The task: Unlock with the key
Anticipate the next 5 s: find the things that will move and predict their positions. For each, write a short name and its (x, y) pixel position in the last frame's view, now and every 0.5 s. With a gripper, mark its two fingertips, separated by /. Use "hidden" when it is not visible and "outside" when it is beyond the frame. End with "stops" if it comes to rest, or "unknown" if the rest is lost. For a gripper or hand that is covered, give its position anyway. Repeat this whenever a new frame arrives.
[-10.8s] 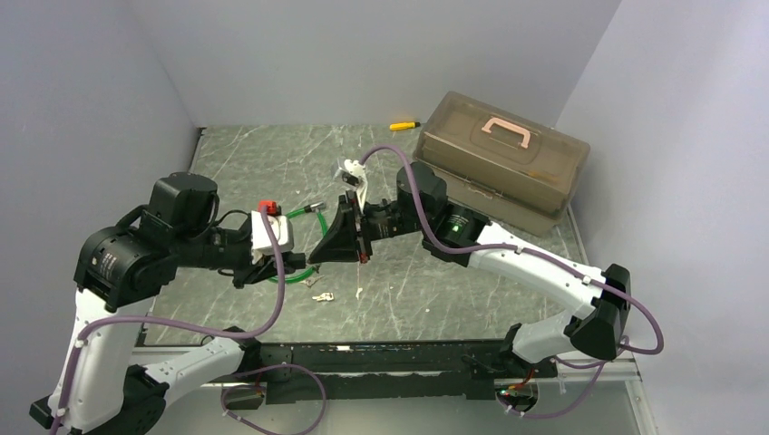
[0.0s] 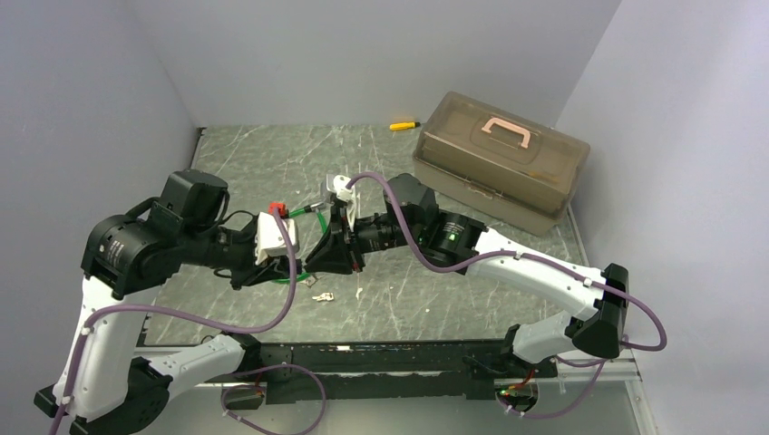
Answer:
robot's left gripper: (290, 267)/(290, 275) (290, 266)/(291, 275) (288, 262)/(288, 271) (289, 263)/(289, 272) (294, 263)/(294, 272) (303, 272)/(303, 280) (308, 280)/(307, 288) stops
robot's right gripper: (305, 267)/(305, 262) (306, 264)/(306, 263) (305, 264)/(305, 264) (305, 267)/(305, 267) (310, 266)/(310, 265) (326, 265)/(328, 252) (323, 266)/(323, 255) (319, 273)/(319, 265) (320, 277)/(320, 273) (323, 275)/(323, 270) (328, 276)/(327, 271)

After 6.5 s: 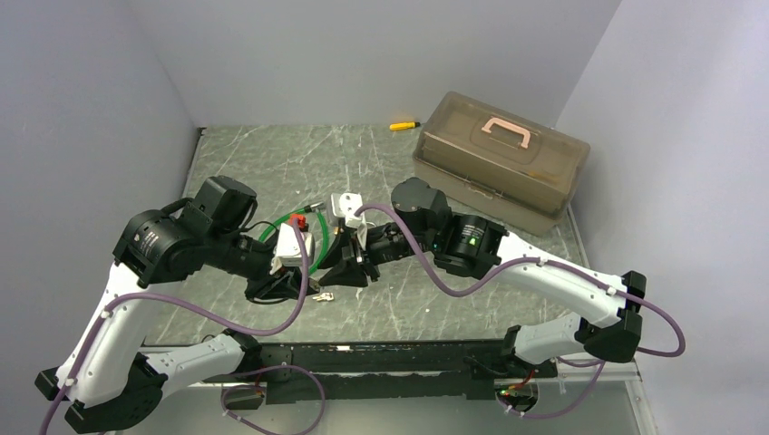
robot's right gripper: (319, 281)/(318, 267) (316, 281)/(315, 270) (316, 279)/(316, 271) (318, 276)/(318, 273) (321, 274)/(321, 274) (322, 274)/(322, 274) (323, 274)/(323, 274) (325, 275)/(325, 275) (325, 274)/(325, 274) (322, 276)/(322, 271) (342, 266)/(344, 246)

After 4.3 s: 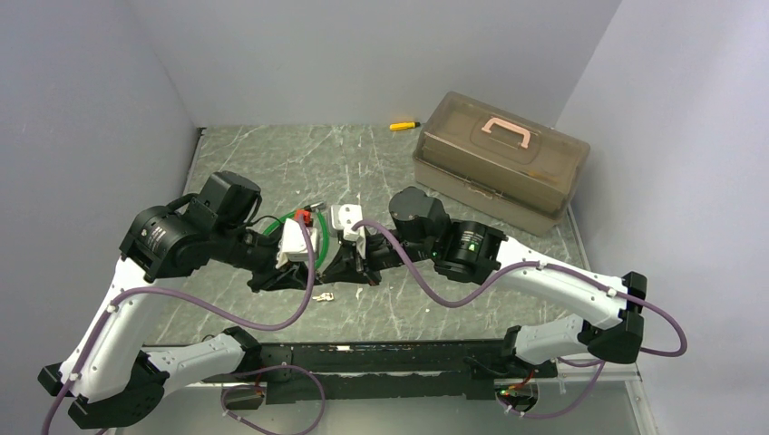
robot's left gripper: (309, 279)/(308, 287) (303, 283)/(302, 291) (298, 282)/(298, 289) (299, 283)/(298, 291) (298, 283)/(298, 291) (296, 282)/(296, 290) (294, 279)/(294, 287) (288, 268)/(288, 276) (279, 262)/(280, 270) (269, 251)/(270, 260) (267, 235)/(268, 244)
robot's right gripper: (323, 275)/(323, 274) (335, 275)/(337, 249) (331, 267)/(332, 257) (321, 274)/(320, 270) (317, 278)/(317, 277) (314, 279)/(314, 279) (310, 276)/(310, 276) (305, 270)/(305, 270) (297, 265)/(297, 265) (289, 256)/(289, 256) (288, 243)/(288, 243)

